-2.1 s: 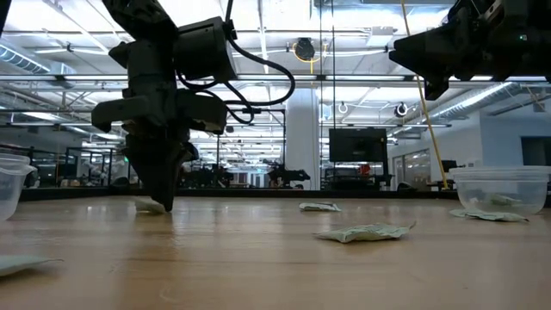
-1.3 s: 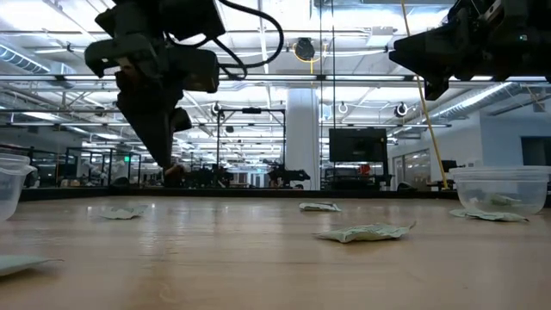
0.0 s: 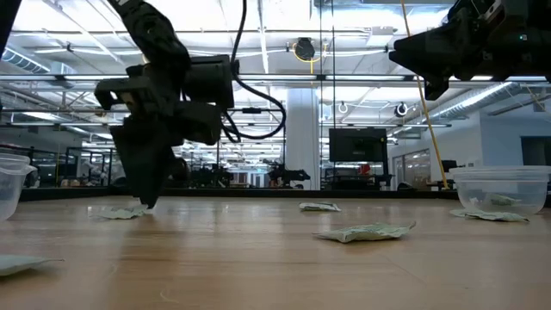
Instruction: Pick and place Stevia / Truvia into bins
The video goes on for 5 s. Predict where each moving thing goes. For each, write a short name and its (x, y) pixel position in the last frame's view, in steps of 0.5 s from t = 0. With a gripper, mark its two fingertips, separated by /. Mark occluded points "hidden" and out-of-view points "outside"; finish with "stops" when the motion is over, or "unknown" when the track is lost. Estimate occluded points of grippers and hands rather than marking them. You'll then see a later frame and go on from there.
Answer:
green sweetener packet: (123, 213) (122, 213) (121, 212) (118, 212) (122, 213) (127, 201) (80, 144) (7, 76) hidden hidden hidden
robot's left gripper: (148, 207)/(138, 195) (146, 207)/(135, 196) (151, 210)/(137, 201) (142, 208)/(127, 197) (137, 224)/(124, 216) (140, 216)/(140, 216) (134, 119)/(134, 119) (8, 84)/(8, 83) outside outside (49, 152)/(41, 150)

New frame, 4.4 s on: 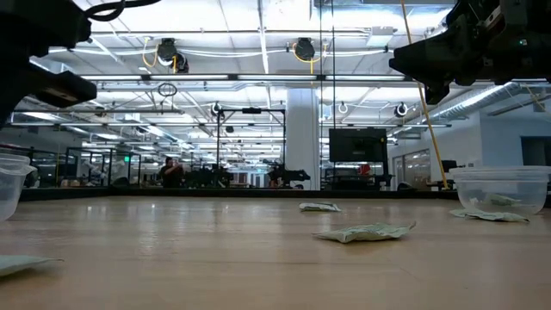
green sweetener packet: (319, 207) (319, 207) (319, 207) (319, 207) (319, 207) (319, 207) (311, 208) (310, 208) (310, 208) (307, 207) (316, 180)
robot's left gripper: outside (43, 151)/(37, 150) (110, 128)/(98, 122) (213, 99)/(210, 95) (229, 97)/(229, 93) (228, 98)/(228, 94) (228, 98)/(228, 95) (228, 99)/(228, 95) stops
robot's right gripper: (395, 54)/(391, 61) (395, 55)/(391, 62) (392, 63)/(390, 70) (370, 83)/(369, 89) (345, 156)/(346, 158) (338, 196)/(340, 197) (329, 199)/(332, 201) (326, 197)/(328, 199) (329, 200)/(330, 201) (324, 194)/(324, 194) (318, 154)/(318, 154)

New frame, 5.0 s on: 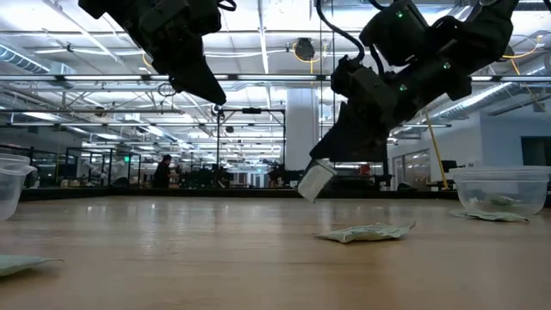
green sweetener packet: (316, 180) (326, 179) (431, 130) (454, 152) (477, 174) (495, 192) stops
robot's left gripper: (225, 102)/(225, 98) (225, 102)/(225, 98) (224, 102)/(224, 99) (225, 102)/(224, 99) (225, 102)/(224, 99) (225, 102)/(224, 99) (225, 102)/(224, 99) (221, 98)/(220, 93) (220, 91)/(218, 85) (227, 86)/(226, 81) (229, 89)/(228, 84)
robot's right gripper: (318, 154)/(318, 154) (329, 153)/(329, 153) (427, 107)/(427, 107) (476, 144)/(476, 144) (482, 169)/(482, 170) (477, 165)/(478, 169) (468, 125)/(466, 133) (420, 51)/(412, 65) (433, 111)/(422, 120) (446, 175)/(437, 179) (462, 197)/(453, 201)

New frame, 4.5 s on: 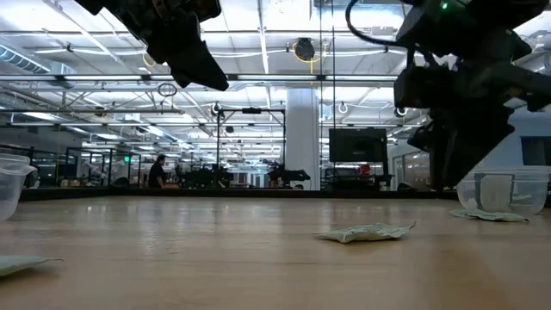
green sweetener packet: (489, 215) (491, 215) (492, 215) (493, 214) (493, 214) (497, 215) (491, 212) (484, 209) (446, 182) (358, 122) (374, 121)
clear plastic bin: (501, 189) (493, 189) (486, 189) stops
robot's right gripper: (446, 175)/(437, 179) (462, 197)/(453, 201) (461, 191)/(453, 196) (452, 160)/(440, 167) (461, 195)/(447, 197) (471, 197)/(456, 199) (482, 203)/(467, 204) (480, 212)/(471, 212) (456, 197)/(455, 197) (352, 118)/(352, 118) (346, 112)/(346, 112)

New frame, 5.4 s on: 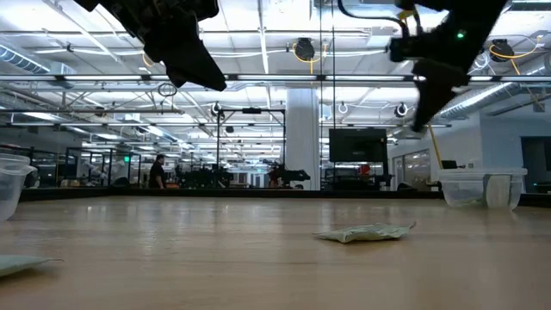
green sweetener packet: (407, 133) (476, 179) (472, 193) stops
green sweetener packet: (15, 264) (15, 264) (15, 264) (15, 264) (15, 264) (15, 264) (15, 264) (21, 237) (29, 193) (37, 151) (47, 148)
robot's left gripper: (225, 87)/(224, 81) (225, 86)/(224, 81) (223, 84)/(221, 78) (103, 96)/(79, 78) (51, 149)/(17, 130) (27, 191)/outside outside outside outside outside outside
robot's right gripper: (417, 126)/(417, 126) (484, 162)/(486, 161) (464, 157)/(469, 155) (374, 78)/(375, 83) (367, 89)/(367, 93) (346, 71)/(347, 75) stops

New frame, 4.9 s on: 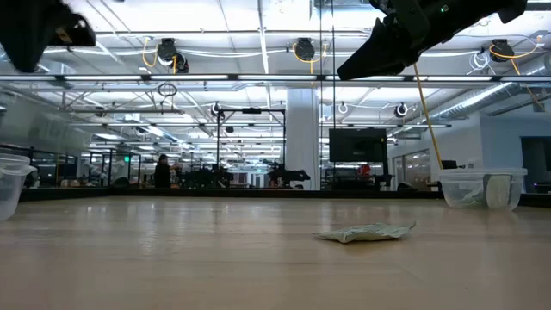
green sweetener packet: (41, 127) (65, 211) (65, 211) (65, 210) (65, 204) (91, 182) hidden hidden hidden hidden hidden
robot's left gripper: (28, 71)/(27, 71) outside (93, 136)/(91, 131) (93, 203)/(91, 204) (88, 216)/(85, 217) (102, 197)/(102, 197) (48, 102)/(46, 100) outside outside (54, 105)/(47, 104) (244, 52)/(242, 40)
robot's right gripper: (343, 73)/(344, 77) (343, 75)/(345, 78) (341, 70)/(343, 74) (342, 71)/(343, 75) (342, 71)/(343, 75) (342, 71)/(343, 75) (343, 74)/(345, 77) (348, 82)/(350, 85) (347, 81)/(349, 84) (355, 70)/(351, 76) (347, 60)/(343, 67)

